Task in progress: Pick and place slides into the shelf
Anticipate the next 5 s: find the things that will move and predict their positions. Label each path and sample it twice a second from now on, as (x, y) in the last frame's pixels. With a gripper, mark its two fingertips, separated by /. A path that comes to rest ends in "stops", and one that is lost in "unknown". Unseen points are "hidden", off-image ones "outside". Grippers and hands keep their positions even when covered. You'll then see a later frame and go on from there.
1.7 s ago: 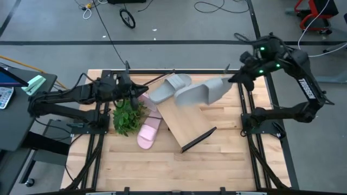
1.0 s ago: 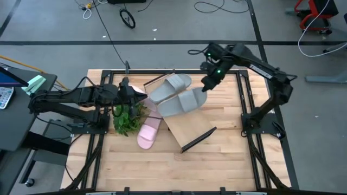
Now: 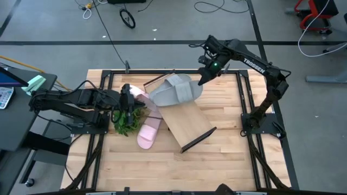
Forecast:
grey slide sandal: (177, 93) (178, 96) (180, 99) stops

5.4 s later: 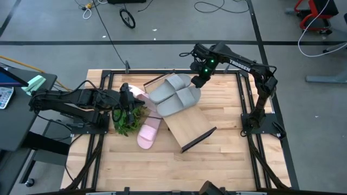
robot's left gripper: (145, 103)/(145, 103) (145, 102)/(145, 103) (140, 98)/(140, 99) (134, 91)/(134, 91) (131, 86)/(131, 86) (133, 85)/(133, 85) (132, 84)/(133, 85) (129, 83)/(132, 84) (131, 88)/(134, 89) (133, 91)/(136, 91) (134, 90)/(136, 91)
robot's right gripper: (196, 87)/(197, 86) (199, 87)/(201, 85) (205, 84)/(207, 81) (201, 101)/(203, 97) (181, 118)/(182, 113) (169, 120)/(170, 115) (169, 127)/(169, 121) (166, 115)/(167, 110) (166, 113)/(167, 108) (166, 112)/(167, 107) (166, 109)/(167, 105)

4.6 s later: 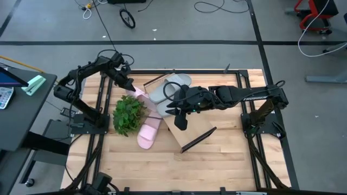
pink slide sandal: (144, 99) (144, 99) (144, 98) (141, 98) (136, 93) (128, 83) (124, 72) (119, 69) (114, 62) (120, 50) (141, 52)
robot's left gripper: (133, 91)/(136, 91) (134, 90)/(136, 91) (135, 90)/(135, 90) (131, 91)/(131, 91) (127, 84)/(127, 85) (121, 79)/(121, 79) (117, 72)/(117, 72) (107, 66)/(107, 66) (97, 62)/(97, 62) (97, 50)/(97, 50) (131, 50)/(131, 50)
robot's right gripper: (166, 111)/(167, 107) (166, 109)/(167, 104) (166, 107)/(167, 103) (166, 106)/(167, 103) (166, 106)/(167, 103) (166, 106)/(167, 103) (168, 105)/(169, 102) (176, 96)/(176, 96) (181, 97)/(181, 97) (184, 97)/(184, 97) (184, 93)/(185, 92)

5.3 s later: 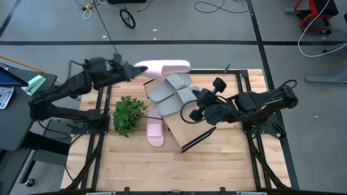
pink slide sandal: (162, 69) (173, 91) (177, 104) (181, 115) (185, 126) (188, 129) (188, 131) (187, 133) (187, 133) (186, 135) (186, 135)
robot's left gripper: (148, 68)/(148, 68) (154, 91)/(154, 91) (171, 115)/(171, 115) (170, 124)/(170, 124) (170, 126)/(170, 125) (174, 130)/(174, 130) (174, 132)/(174, 132) (174, 133)/(174, 133) stops
robot's right gripper: (193, 91)/(193, 91) (207, 109)/(207, 109) (214, 113)/(214, 113) (216, 107)/(216, 107) (218, 110)/(218, 110) (222, 118)/(222, 118) (222, 118)/(222, 118) (222, 118)/(222, 118) (222, 118)/(222, 118) (221, 116)/(221, 116) (220, 115)/(220, 115)

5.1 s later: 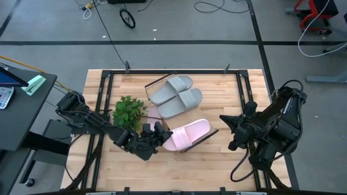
robot's left gripper: (172, 134)/(172, 134) (172, 134)/(172, 134) (171, 135)/(172, 134) (172, 137)/(173, 135) (172, 135)/(174, 133) (171, 135)/(174, 130) (165, 137)/(169, 133) (157, 144)/(162, 142) (163, 145)/(168, 142) (166, 143)/(168, 142) (169, 145)/(169, 144)

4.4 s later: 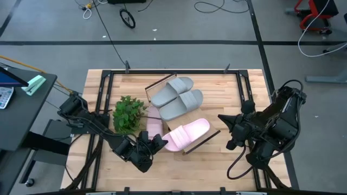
robot's left gripper: (166, 143)/(168, 141) (168, 144)/(169, 144) (170, 144)/(170, 143) (171, 145)/(172, 144) (171, 145)/(172, 144) (169, 148)/(172, 145) (155, 144)/(159, 142) (151, 141)/(156, 146) (152, 141)/(154, 147) (152, 140)/(153, 144) (158, 139)/(159, 143)
robot's right gripper: (219, 115)/(219, 115) (219, 115)/(219, 115) (219, 115)/(219, 115) (219, 115)/(219, 115) (219, 115)/(219, 115) (219, 115)/(219, 115) (219, 115)/(219, 115) (216, 111)/(216, 111) (214, 105)/(214, 105) stops

